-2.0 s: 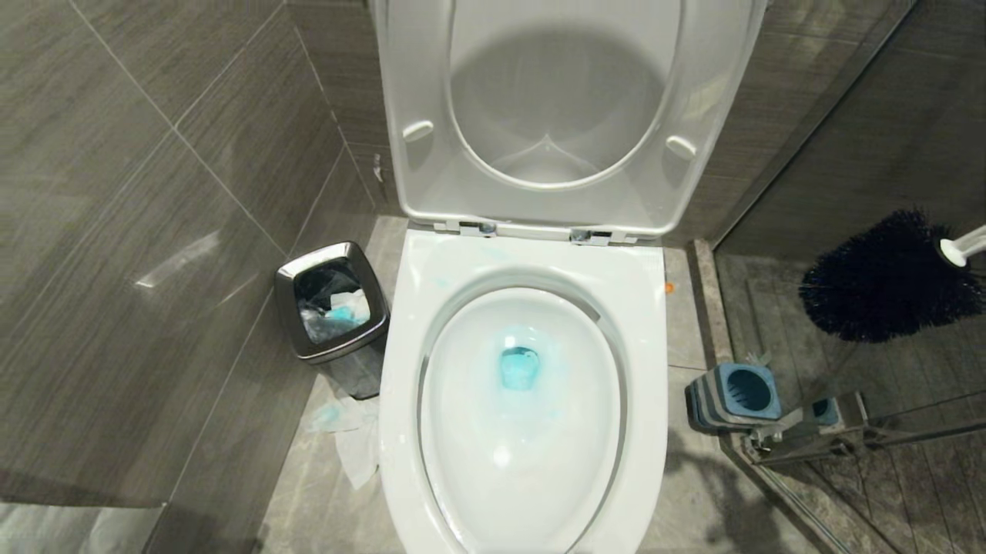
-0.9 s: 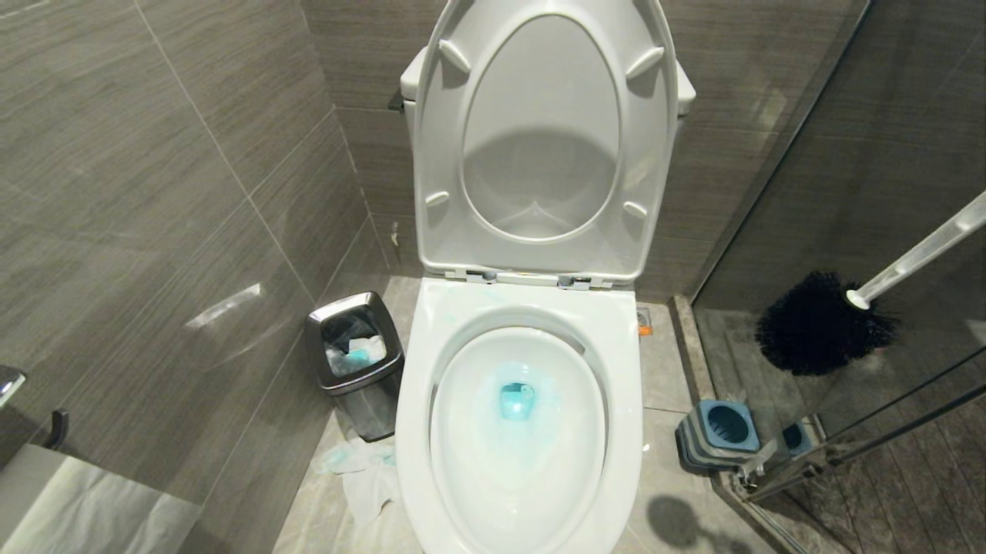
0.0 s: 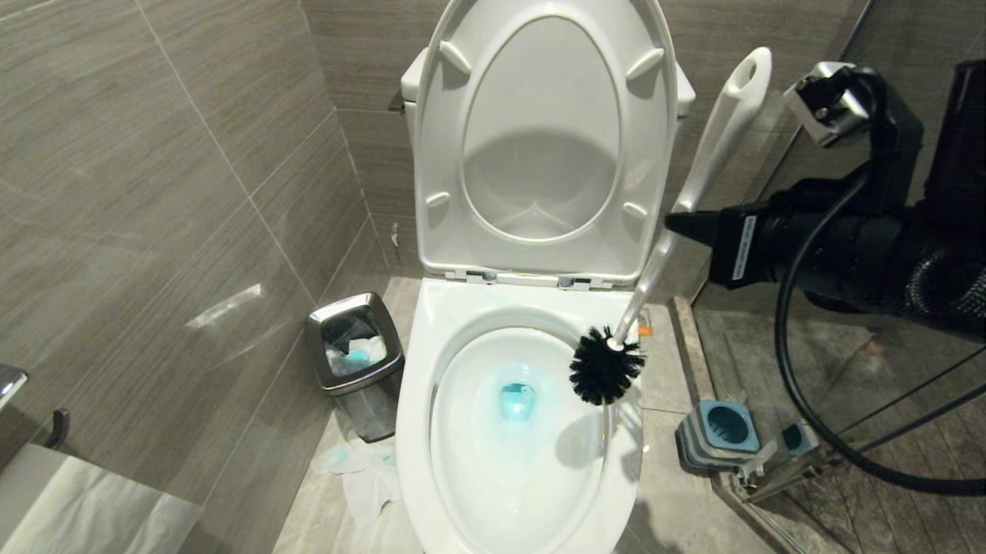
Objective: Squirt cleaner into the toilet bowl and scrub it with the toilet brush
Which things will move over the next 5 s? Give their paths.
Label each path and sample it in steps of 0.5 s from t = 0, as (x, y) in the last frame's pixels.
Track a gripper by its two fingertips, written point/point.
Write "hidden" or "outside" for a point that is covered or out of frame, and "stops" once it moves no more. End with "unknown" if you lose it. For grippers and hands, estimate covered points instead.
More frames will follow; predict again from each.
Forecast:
white toilet brush with black bristles: (672, 232) (611, 260) (569, 295) (538, 327) (525, 340) (521, 352) (523, 345) (528, 326) (526, 330) (518, 348) (533, 325)
robot's right gripper: (672, 220)/(679, 219) (613, 240)/(620, 239) (571, 274)/(577, 273) (537, 309)/(543, 308) (525, 321)/(531, 320) (523, 336)/(528, 335) (527, 323)/(533, 322) (536, 285)/(543, 285) (526, 312)/(532, 311) (520, 330)/(526, 329) (533, 306)/(539, 305)

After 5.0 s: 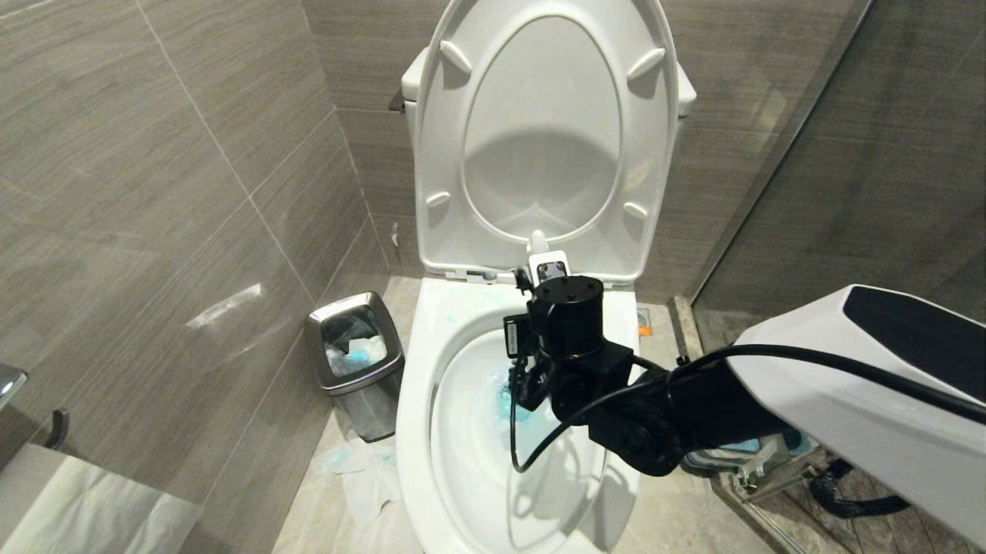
white toilet brush with black bristles: (533, 325) (537, 323) (517, 302) (481, 324) (478, 377) (546, 390) (585, 358) (551, 320) (511, 320) (489, 351) (535, 374)
robot's right gripper: (533, 306)/(539, 305) (540, 305)/(546, 304) (519, 279)/(525, 279) (472, 296)/(478, 295) (476, 346)/(482, 345) (552, 369)/(560, 367) (596, 333)/(603, 332) (557, 299)/(564, 299) (513, 291)/(519, 291) (484, 320)/(491, 319) (531, 364)/(538, 362)

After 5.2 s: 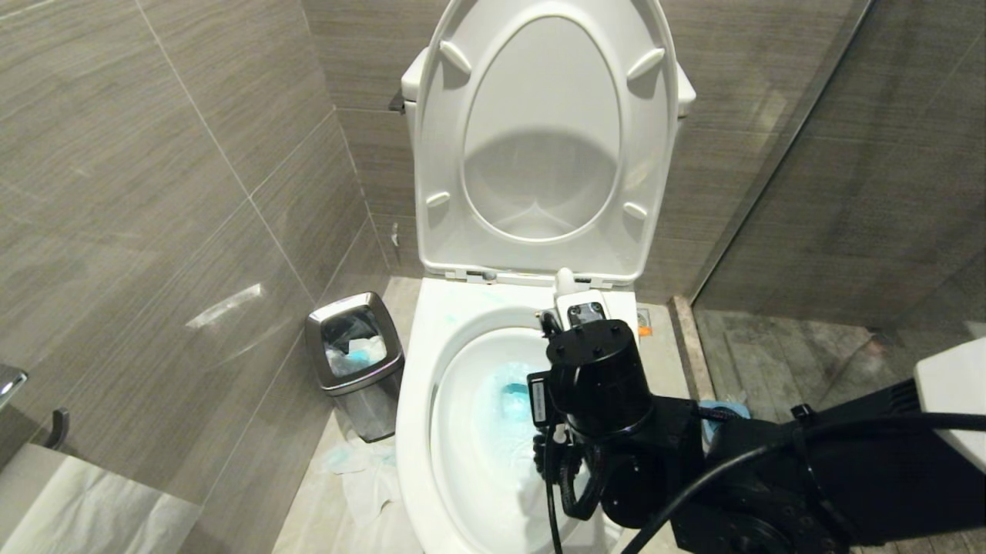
white toilet brush with black bristles: (559, 382) (563, 335) (521, 297) (469, 340) (491, 384) (544, 361) (516, 329) (510, 339) (506, 334) (515, 299) (519, 300)
robot's right gripper: (560, 358)/(567, 357) (565, 312)/(571, 312) (522, 276)/(529, 276) (458, 309)/(465, 307) (497, 368)/(504, 366) (550, 330)/(557, 329) (516, 307)/(523, 306) (513, 329)/(519, 328) (505, 327)/(510, 327) (515, 275)/(521, 275) (520, 275)/(526, 274)

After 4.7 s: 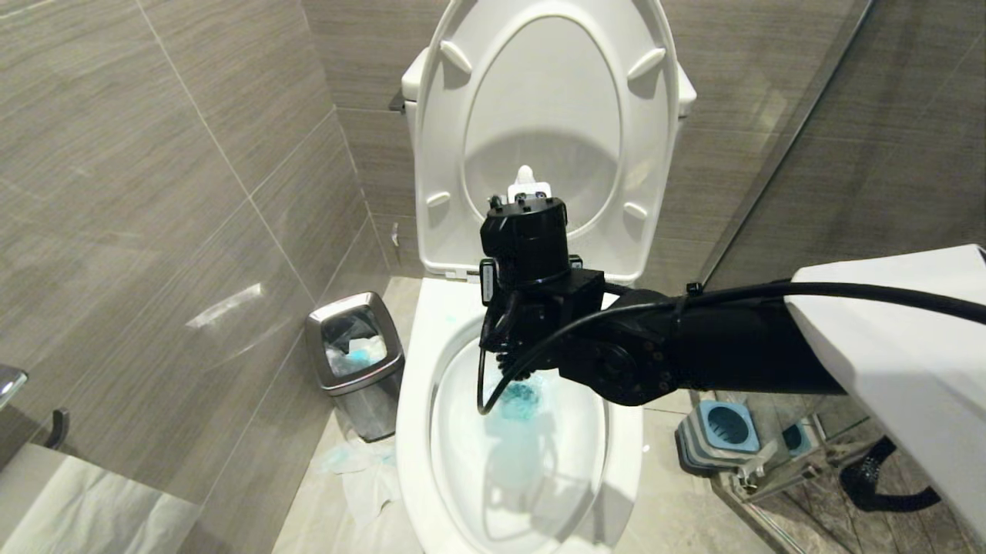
white toilet brush with black bristles: (522, 279) (516, 317) (511, 343) (510, 339) (537, 368) (511, 387) (493, 391) (520, 364) (547, 337) (552, 328) (513, 355)
robot's right gripper: (522, 260)/(528, 260) (514, 300)/(520, 300) (512, 335)/(517, 335) (511, 323)/(518, 323) (531, 333)/(539, 333) (517, 374)/(524, 372) (467, 364)/(475, 363) (490, 311)/(496, 311) (543, 281)/(549, 282) (570, 309)/(576, 309) (513, 349)/(520, 348)

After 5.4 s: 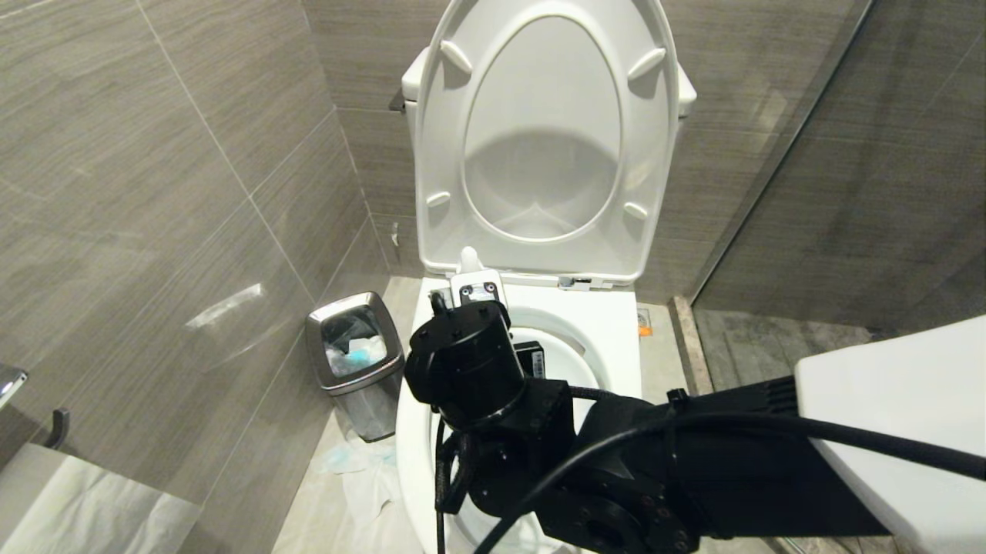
white toilet brush with black bristles: (482, 377) (490, 335) (517, 321) (525, 337) (528, 344) (521, 345) (517, 331) (528, 302) (524, 314) (517, 339) (534, 314)
robot's right gripper: (474, 342)/(482, 341) (488, 308)/(494, 307) (523, 302)/(529, 301) (538, 320)/(545, 320) (531, 323)/(537, 323) (522, 331)/(527, 331) (514, 324)/(520, 324) (533, 276)/(540, 276) (527, 294)/(533, 294) (519, 329)/(524, 329) (517, 330)/(523, 330)

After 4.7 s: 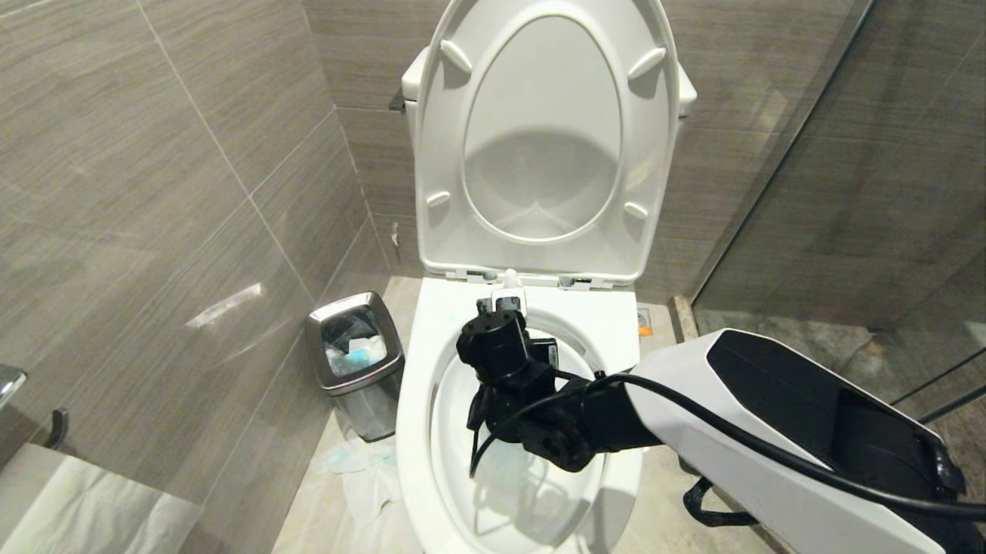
white toilet brush with black bristles: (515, 349) (552, 284) (589, 219) (607, 172) (605, 159) (590, 160) (564, 171) (561, 177) (592, 178) (647, 180) (726, 192)
robot's right gripper: (517, 337)/(523, 337) (524, 303)/(530, 303) (586, 192)/(595, 193) (621, 125)/(632, 126) (620, 105)/(631, 106) (586, 178)/(596, 178) (563, 159)/(573, 159) (564, 147)/(574, 146) (584, 144)/(594, 143) (651, 142)/(661, 142) (737, 167)/(747, 167)

